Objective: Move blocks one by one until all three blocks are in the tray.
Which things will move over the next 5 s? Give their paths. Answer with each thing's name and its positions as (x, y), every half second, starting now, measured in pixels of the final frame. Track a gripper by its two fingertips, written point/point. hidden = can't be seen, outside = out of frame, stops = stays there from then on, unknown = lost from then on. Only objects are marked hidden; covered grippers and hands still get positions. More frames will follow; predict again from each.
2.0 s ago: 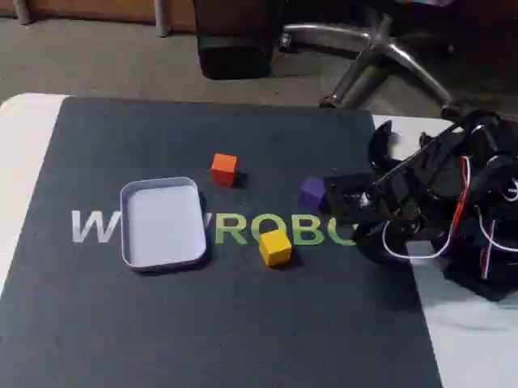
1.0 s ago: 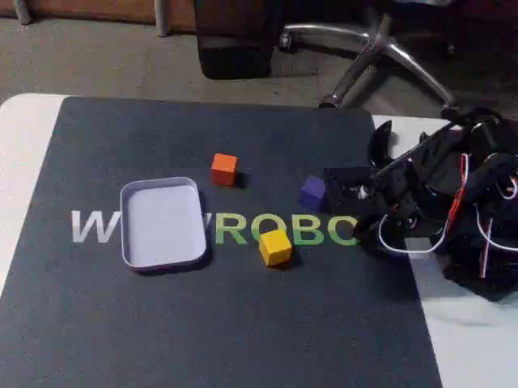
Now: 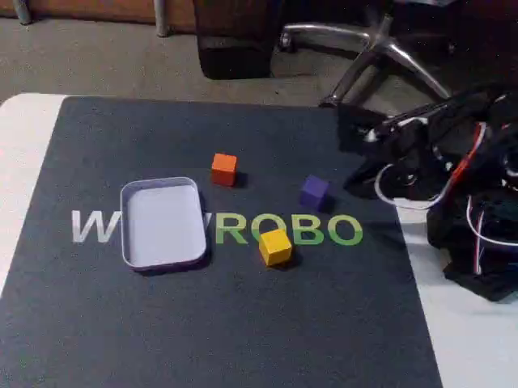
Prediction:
purple block: (314, 193) (314, 193) (314, 193) (314, 193) (314, 193) (314, 193) (314, 193) (314, 193) (314, 193) (312, 192) (249, 186)
gripper: (344, 192)/(344, 193) (361, 171)/(361, 172) (334, 175)/(334, 176) (338, 175)/(338, 179) (333, 179)/(331, 206) (317, 175)/(310, 206) (316, 175)/(308, 208) (316, 179)/(310, 212) (311, 186)/(307, 214) (309, 190)/(306, 205) (251, 182)/(244, 196)

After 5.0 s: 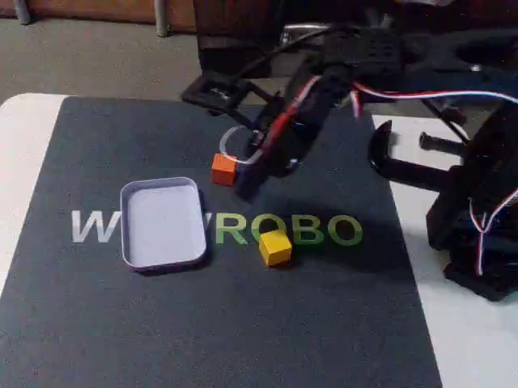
purple block: (249, 186) (204, 195) (187, 213) (180, 216) (171, 232) stops
gripper: (251, 182)/(244, 196) (203, 186)/(191, 199) (186, 204)/(175, 218) (179, 207)/(168, 221) (186, 206)/(163, 242) (205, 180)/(184, 216) (245, 161)/(232, 200) (273, 175)/(269, 216) (267, 180)/(274, 224) (268, 202)/(281, 248) (281, 205)/(298, 252)

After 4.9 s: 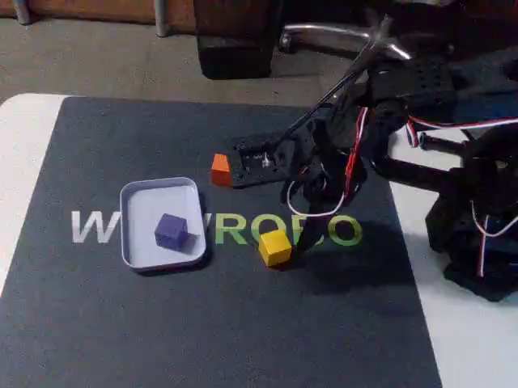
yellow block: (275, 247) (275, 247) (275, 247) (275, 247) (274, 245) (268, 236) (244, 222) (200, 213) (179, 205) (174, 207) (175, 214)
gripper: (281, 205)/(298, 252) (281, 213)/(301, 258) (265, 221)/(286, 266) (259, 225)/(279, 270) (251, 230)/(271, 273) (252, 231)/(260, 250) (235, 221)/(237, 240) (193, 208)/(186, 224) (165, 191)/(154, 206) (171, 202)/(164, 218) (173, 194)/(140, 268)

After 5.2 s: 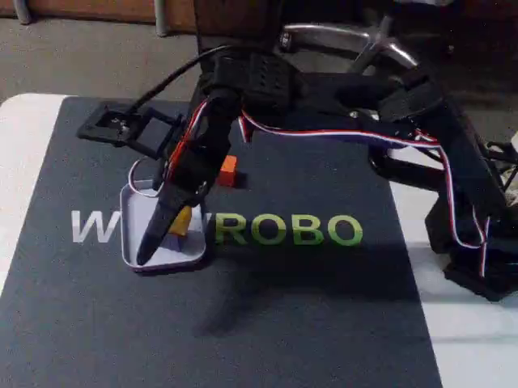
orange block: (224, 170) (224, 170) (224, 170) (224, 170) (224, 170) (224, 172) (221, 163) (202, 152) (191, 159) (185, 184) (172, 198)
gripper: (177, 190)/(139, 273) (197, 162)/(142, 226) (216, 132)/(155, 179) (228, 137)/(197, 169) (235, 147)/(209, 180) (231, 157)/(212, 183) (218, 158)/(209, 169) (200, 148)/(189, 160) (185, 149)/(175, 162) (180, 172)/(172, 187) (180, 170)/(161, 206)

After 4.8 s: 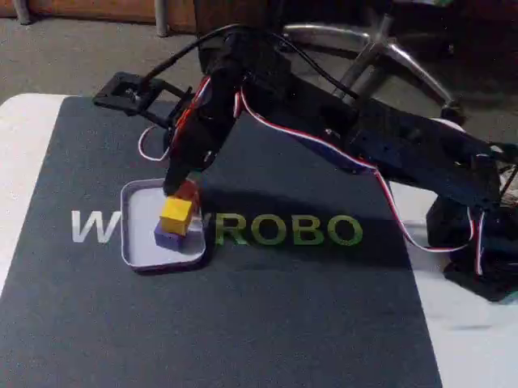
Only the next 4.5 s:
yellow block: (176, 216) (171, 226) stops
orange block: (185, 194) (153, 204) stops
gripper: (179, 172)/(169, 191) (182, 163)/(157, 201) (178, 122)/(176, 124) (195, 86)/(194, 87) (301, 84)/(301, 85) (326, 150)/(327, 151) (328, 210)/(328, 211) (354, 244)/(354, 245) (362, 260)/(362, 260) (361, 258)/(361, 259)

